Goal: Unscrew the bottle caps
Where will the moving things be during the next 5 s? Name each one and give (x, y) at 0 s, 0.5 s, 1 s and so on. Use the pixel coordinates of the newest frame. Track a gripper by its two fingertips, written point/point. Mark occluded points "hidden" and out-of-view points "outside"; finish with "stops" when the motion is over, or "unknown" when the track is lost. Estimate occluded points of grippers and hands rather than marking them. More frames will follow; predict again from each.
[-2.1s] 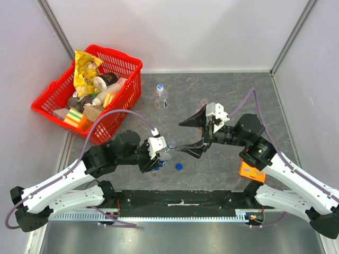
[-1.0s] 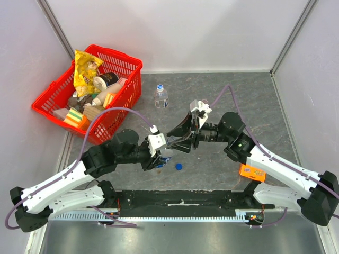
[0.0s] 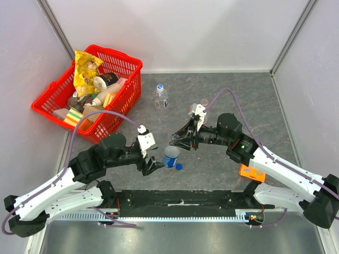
clear bottle with blue label: (171, 154) (186, 140) (193, 136) stops
robot's left gripper: (158, 148)/(165, 164) (158, 149)/(165, 165) (159, 150)/(165, 165) (159, 150)/(165, 165) (157, 148)/(165, 163) (152, 138)/(165, 147) (156, 123)/(173, 127) (155, 109)/(171, 110) (155, 105)/(170, 105) (158, 102)/(170, 102) (159, 100)/(170, 101)
robot's right gripper: (170, 141)/(172, 136) (184, 126)/(189, 122) (191, 121)/(196, 118) (192, 121)/(197, 119) (189, 125)/(201, 119) (188, 127)/(204, 119) (192, 125)/(209, 117) (195, 123)/(212, 115) stops

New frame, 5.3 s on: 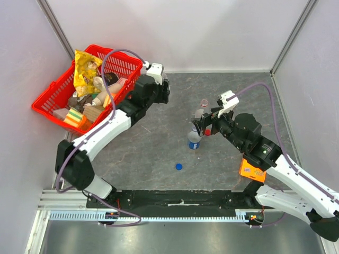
clear water bottle with white and blue cap: (163, 85) (165, 110) (167, 135) (169, 148) (169, 148) (171, 146) (174, 143) (177, 141) (179, 139) (180, 140) (173, 139)
robot's left gripper: (157, 90)/(169, 92) (160, 130)/(169, 135) (164, 149)/(168, 157) (166, 150)/(169, 158) (167, 151)/(169, 160) (167, 150)/(169, 159) (173, 144)/(174, 153) (179, 141)/(181, 150) (181, 136)/(182, 148) (185, 139)/(186, 148) (176, 138)/(179, 148)
robot's right gripper: (193, 118)/(210, 109) (182, 124)/(196, 111) (175, 127)/(186, 114) (164, 132)/(172, 122) (162, 128)/(163, 127) (167, 127)/(167, 126) (182, 123)/(184, 122) (187, 119)/(188, 118) (187, 120)/(188, 119) (187, 121)/(189, 120) (182, 123)/(190, 115)

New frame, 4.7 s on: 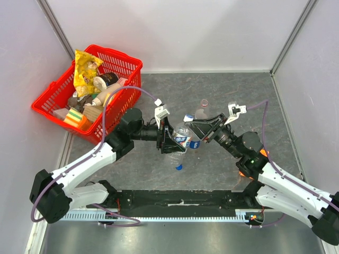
clear water bottle with white and blue cap: (180, 141) (169, 138) (161, 143) (158, 143) (158, 143) (158, 142) (159, 144) (162, 148) (163, 159) (164, 158) (163, 145)
robot's left gripper: (183, 140)/(185, 149) (171, 138)/(175, 149) (160, 142)/(165, 153) (156, 143)/(161, 154) (155, 143)/(161, 154) (154, 143)/(160, 154) (156, 144)/(161, 155) (164, 147)/(166, 160) (168, 159)/(164, 171) (168, 159)/(164, 171) (164, 146)/(166, 158)
robot's right gripper: (187, 122)/(189, 120) (181, 123)/(190, 114) (174, 126)/(184, 117) (169, 126)/(176, 121) (168, 126)/(171, 124) (168, 126)/(170, 124) (169, 127)/(171, 125) (175, 131)/(176, 126) (181, 143)/(180, 137) (184, 145)/(182, 130) (180, 127)/(186, 112)

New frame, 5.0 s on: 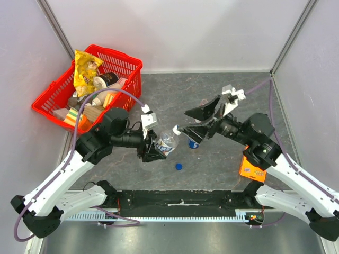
clear water bottle with white and blue cap: (163, 145) (157, 138) (156, 138) (156, 138) (157, 140) (161, 145) (164, 154) (165, 161) (164, 157) (161, 149) (158, 140)
robot's left gripper: (163, 145)/(166, 157) (156, 135)/(163, 145) (155, 135)/(162, 146) (154, 135)/(162, 146) (156, 137)/(162, 148) (162, 142)/(166, 154) (169, 153)/(167, 166) (172, 161)/(165, 172) (173, 160)/(167, 171) (170, 152)/(170, 163) (160, 139)/(166, 149)
robot's right gripper: (179, 126)/(185, 111) (169, 123)/(178, 118) (169, 118)/(172, 117) (169, 118)/(172, 117) (170, 121)/(172, 119) (174, 126)/(175, 122) (180, 137)/(180, 131) (186, 147)/(184, 139) (186, 144)/(184, 133) (183, 138)/(185, 117) (177, 125)/(185, 113)

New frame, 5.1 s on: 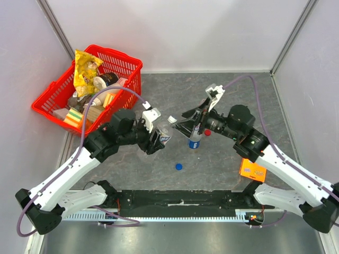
clear water bottle with white and blue cap: (158, 138) (153, 136) (150, 136) (148, 136) (148, 136) (149, 137) (154, 142) (159, 151) (165, 159) (164, 155) (159, 144)
robot's left gripper: (157, 136)/(164, 146) (147, 134)/(156, 143) (145, 133)/(155, 142) (145, 133)/(155, 142) (145, 134)/(155, 142) (146, 135)/(156, 144) (155, 141)/(161, 151) (167, 155)/(166, 168) (170, 158)/(167, 171) (168, 156)/(167, 168) (159, 140)/(165, 152)
robot's right gripper: (172, 123)/(182, 114) (163, 121)/(170, 118) (157, 116)/(163, 116) (157, 114)/(160, 114) (157, 114)/(159, 114) (158, 116)/(160, 116) (163, 123)/(163, 120) (176, 141)/(174, 135) (179, 145)/(176, 138) (181, 145)/(175, 125) (173, 121)/(180, 109)

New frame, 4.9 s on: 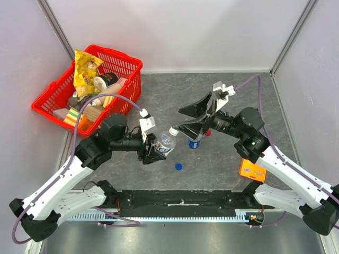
clear water bottle with white and blue cap: (162, 147) (153, 137) (152, 137) (152, 137) (153, 139) (159, 148) (164, 159) (165, 158) (163, 149) (155, 140) (149, 137)
robot's left gripper: (163, 145)/(166, 157) (152, 133)/(160, 143) (151, 134)/(159, 144) (151, 134)/(159, 144) (153, 136)/(161, 146) (163, 148)/(165, 160) (170, 161)/(165, 173) (170, 161)/(166, 173) (166, 149)/(168, 161) (154, 136)/(162, 146) (144, 134)/(154, 143)
robot's right gripper: (174, 124)/(179, 110) (168, 118)/(177, 112) (163, 116)/(169, 113) (164, 116)/(164, 116) (164, 118)/(165, 117) (169, 130)/(169, 127) (177, 144)/(175, 139) (182, 149)/(175, 130) (178, 137)/(178, 118) (170, 119)/(179, 109) (159, 118)/(169, 113)

